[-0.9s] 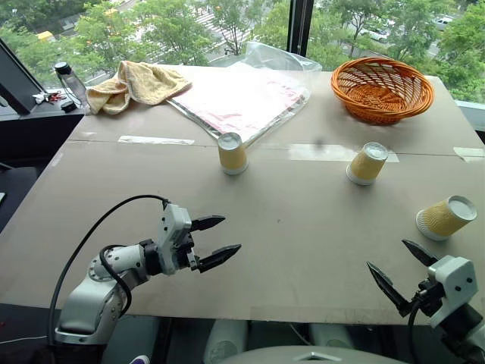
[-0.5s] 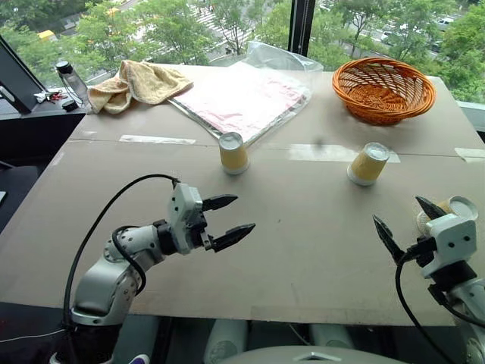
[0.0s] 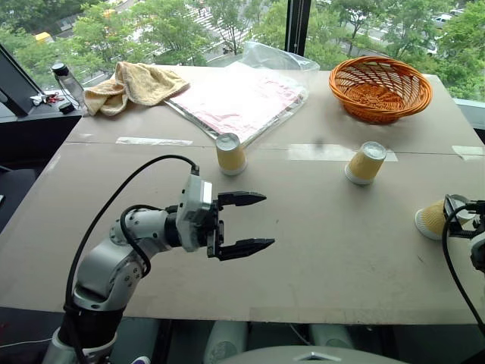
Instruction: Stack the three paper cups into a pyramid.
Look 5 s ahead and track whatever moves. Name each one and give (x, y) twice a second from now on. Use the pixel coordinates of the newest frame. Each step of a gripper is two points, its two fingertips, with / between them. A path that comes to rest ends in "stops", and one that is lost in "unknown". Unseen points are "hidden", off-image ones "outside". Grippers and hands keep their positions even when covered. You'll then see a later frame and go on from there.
yellow paper cup: (445, 218) (435, 217) (368, 212) (297, 201) (303, 196) (309, 191) stops
yellow paper cup: (232, 153) (232, 153) (232, 153) (232, 153) (232, 153) (232, 153) (233, 152) (235, 150) (256, 168) (272, 184) (276, 191)
left gripper: (267, 198)/(275, 240) (271, 204)/(280, 248) (253, 201)/(264, 242) (213, 210)/(224, 244) (215, 205)/(228, 238) (217, 199)/(232, 232) (222, 174)/(235, 198) (230, 147)/(241, 159) (250, 158)/(259, 169) (266, 173)/(275, 187) (260, 176)/(270, 198)
right gripper: (446, 195)/(476, 199) (427, 205)/(453, 198) (356, 206)/(379, 191) (285, 202)/(303, 178) (290, 199)/(308, 174) (296, 196)/(313, 170) (308, 211)/(331, 178) (324, 228)/(352, 188) (334, 239)/(366, 199) (343, 254)/(378, 215) (359, 215)/(398, 189)

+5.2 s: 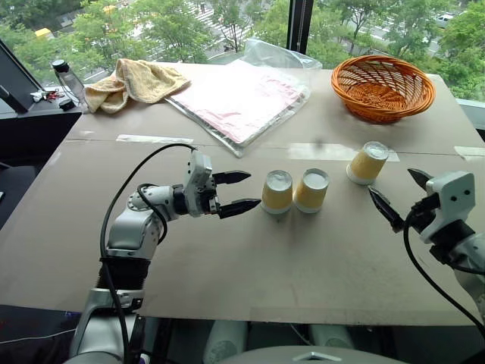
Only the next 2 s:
yellow paper cup: (367, 163) (367, 162) (349, 153) (324, 156) (305, 162)
left gripper: (251, 175)/(261, 200) (233, 183)/(237, 212) (224, 173)/(228, 202) (220, 180)/(220, 210) (221, 186)/(220, 216)
right gripper: (368, 186)/(408, 168) (361, 158)/(383, 149) (343, 152)/(364, 140) (317, 158)/(337, 139) (297, 165)/(316, 141)

